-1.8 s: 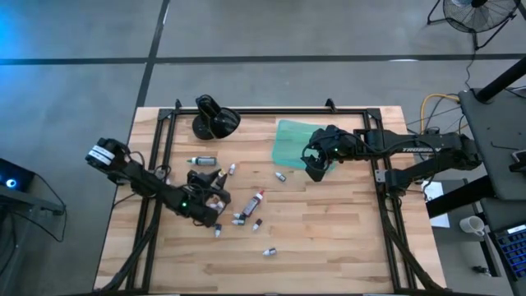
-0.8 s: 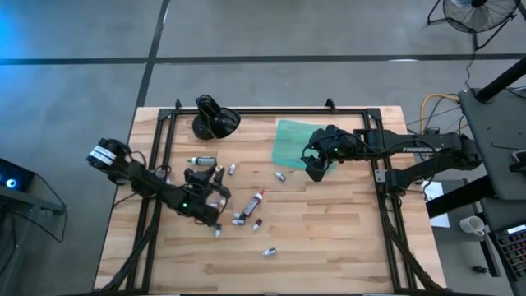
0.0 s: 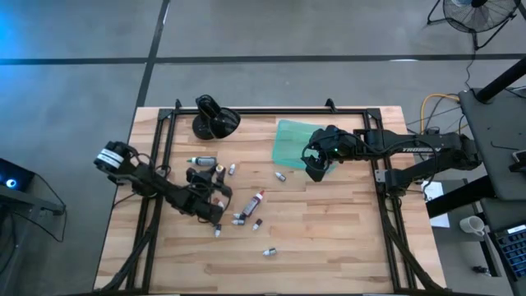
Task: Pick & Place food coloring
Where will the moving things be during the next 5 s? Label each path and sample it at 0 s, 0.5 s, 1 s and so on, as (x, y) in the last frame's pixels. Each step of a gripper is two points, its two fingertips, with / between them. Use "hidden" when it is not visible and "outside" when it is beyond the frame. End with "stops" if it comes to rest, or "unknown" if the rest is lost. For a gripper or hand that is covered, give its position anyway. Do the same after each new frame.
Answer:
robot's left gripper: (220, 167)/(226, 169) (220, 173)/(225, 176) (218, 178)/(226, 183) (216, 186)/(224, 192) (204, 178)/(212, 185) (205, 171)/(214, 177) (210, 178)/(219, 184) (215, 175)/(224, 181) stops

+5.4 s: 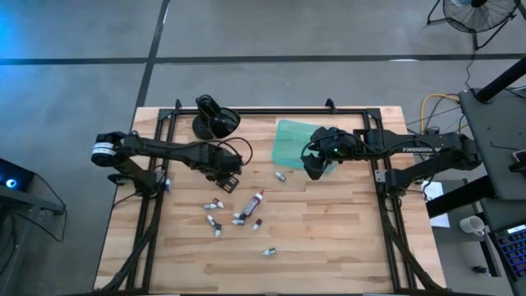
robot's left gripper: (217, 174)/(223, 179) (215, 174)/(220, 178) (219, 173)/(223, 176) (246, 151)/(250, 155) (273, 125)/(276, 129) (274, 136)/(276, 139) (271, 150)/(274, 153) (270, 150)/(274, 155) (271, 151)/(274, 156) (266, 144)/(271, 149) (251, 145)/(255, 150)
robot's right gripper: (301, 158)/(308, 149) (301, 158)/(308, 149) (301, 158)/(308, 148) (309, 167)/(317, 158) (331, 158)/(339, 151) (337, 146)/(346, 139) (338, 140)/(348, 133) (338, 141)/(348, 134) (338, 141)/(348, 134) (337, 143)/(346, 134) (308, 157)/(316, 149)

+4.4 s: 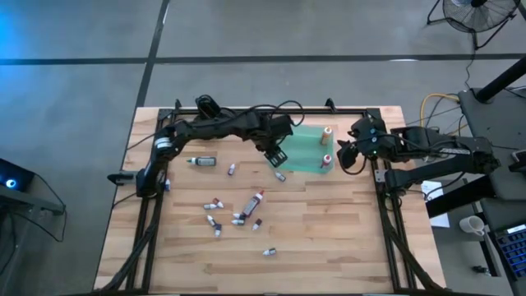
robot's left gripper: (268, 146)/(272, 151) (257, 142)/(261, 147) (229, 152)/(234, 156) (214, 157)/(219, 161) stops
robot's right gripper: (338, 142)/(347, 134) (313, 156)/(321, 148) (291, 155)/(299, 149) (287, 198)/(294, 191) (288, 209)/(297, 203) (288, 200)/(298, 197) (284, 185)/(294, 180) (281, 179)/(290, 173) (281, 174)/(290, 169) (276, 179)/(284, 172) (274, 187)/(283, 181)

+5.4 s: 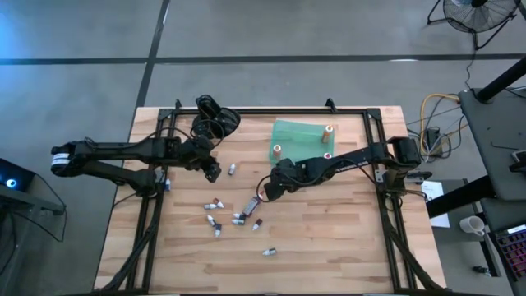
robot's right gripper: (274, 189)/(283, 185) (273, 193)/(283, 189) (277, 191)/(287, 187) (278, 186)/(287, 181) (280, 184)/(290, 179) (278, 181)/(286, 175) (277, 181)/(284, 176) (278, 180)/(281, 178) (276, 174)/(279, 172) (290, 163)/(293, 161) (292, 177)/(295, 175)

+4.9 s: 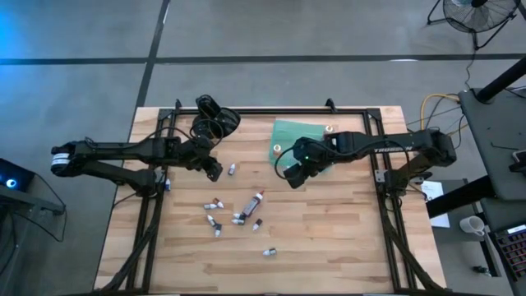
robot's left gripper: (217, 160)/(221, 164) (217, 160)/(221, 163) (217, 160)/(222, 163) (217, 160)/(222, 163) (217, 160)/(222, 163) (217, 160)/(222, 163) (217, 159)/(222, 163) (201, 170)/(204, 175) (192, 162)/(198, 165) (194, 155)/(198, 159) (197, 158)/(202, 160)
robot's right gripper: (292, 176)/(295, 174) (292, 164)/(295, 163) (295, 152)/(298, 151) (299, 148)/(302, 147) (298, 157)/(301, 156) (295, 156)/(301, 153) (291, 144)/(300, 138) (282, 153)/(289, 144) (282, 155)/(289, 146) (283, 152)/(290, 143) (284, 149)/(291, 140)

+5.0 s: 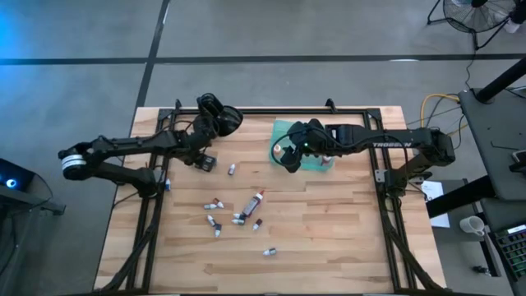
large green food coloring bottle: (202, 161) (202, 161) (207, 168) (208, 169) (208, 169) (208, 169) (208, 169) (204, 172) (187, 186) (176, 207) (166, 224)
robot's left gripper: (197, 158)/(202, 160) (193, 146)/(199, 148) (194, 164)/(199, 165) (201, 162)/(206, 164) (201, 171)/(206, 174) (201, 173)/(205, 177) (201, 174)/(206, 177) (203, 175)/(206, 178) (175, 189)/(179, 193) (168, 210)/(171, 214) (158, 227)/(161, 231)
robot's right gripper: (284, 149)/(291, 140) (284, 149)/(292, 140) (284, 149)/(292, 140) (284, 149)/(292, 140) (284, 149)/(292, 140) (284, 149)/(292, 140) (284, 149)/(292, 140) (284, 149)/(292, 140) (284, 149)/(292, 140) (284, 149)/(292, 140) (299, 159)/(309, 154)

